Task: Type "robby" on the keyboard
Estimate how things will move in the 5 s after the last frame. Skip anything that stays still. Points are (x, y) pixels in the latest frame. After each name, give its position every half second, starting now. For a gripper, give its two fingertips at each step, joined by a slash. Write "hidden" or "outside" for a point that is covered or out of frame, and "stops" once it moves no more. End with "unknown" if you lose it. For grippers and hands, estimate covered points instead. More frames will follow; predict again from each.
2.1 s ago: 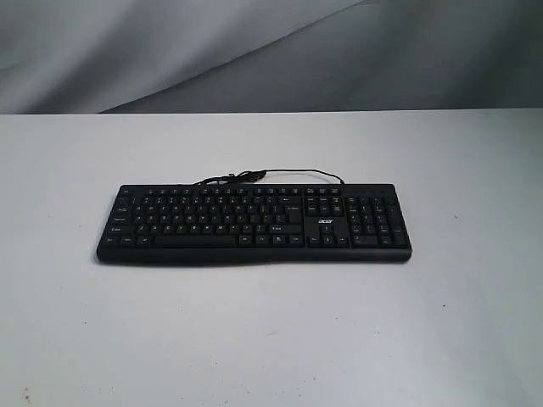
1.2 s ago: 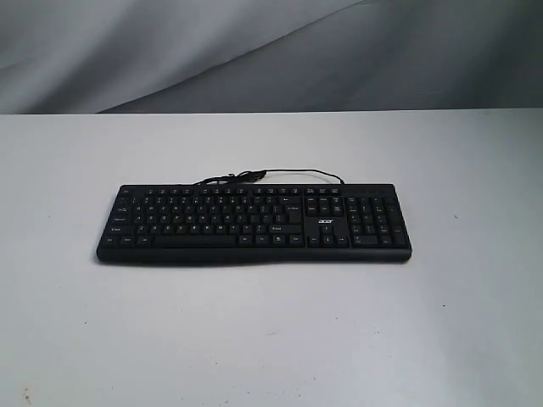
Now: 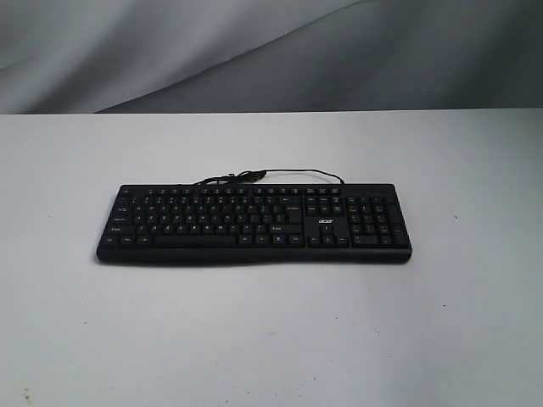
robot's right gripper: outside outside (267, 121)/(267, 121) (169, 187)/(169, 187) (167, 196)/(167, 196) (171, 198)/(171, 198) (172, 199)/(172, 199) (173, 204)/(173, 204) (196, 202)/(196, 202) (224, 194)/(224, 194) (228, 198)/(228, 198)

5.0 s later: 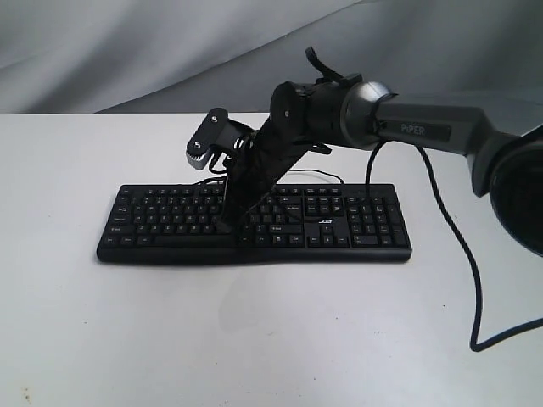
robot's right gripper: (228, 198)/(228, 198) (233, 197)/(233, 197) (234, 200)/(234, 200) (216, 185)/(216, 185) (182, 212)/(182, 212) (187, 216)/(187, 216) (189, 222)/(189, 222) (189, 223)/(189, 223) (187, 213)/(187, 213) (189, 220)/(189, 220) (190, 223)/(190, 223)

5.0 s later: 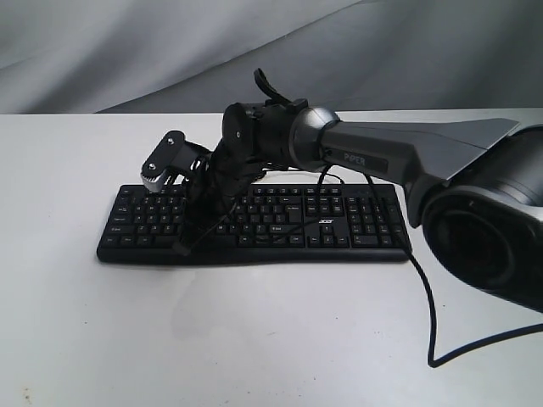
robot's right gripper: (190, 223)/(190, 223) (189, 202)/(189, 202) (192, 178)/(192, 178) (196, 195)/(196, 195) (196, 201)/(196, 201) (196, 199)/(196, 199) (195, 199)/(195, 199) (196, 201)/(196, 201) (191, 176)/(191, 176) (171, 26)/(171, 26) outside

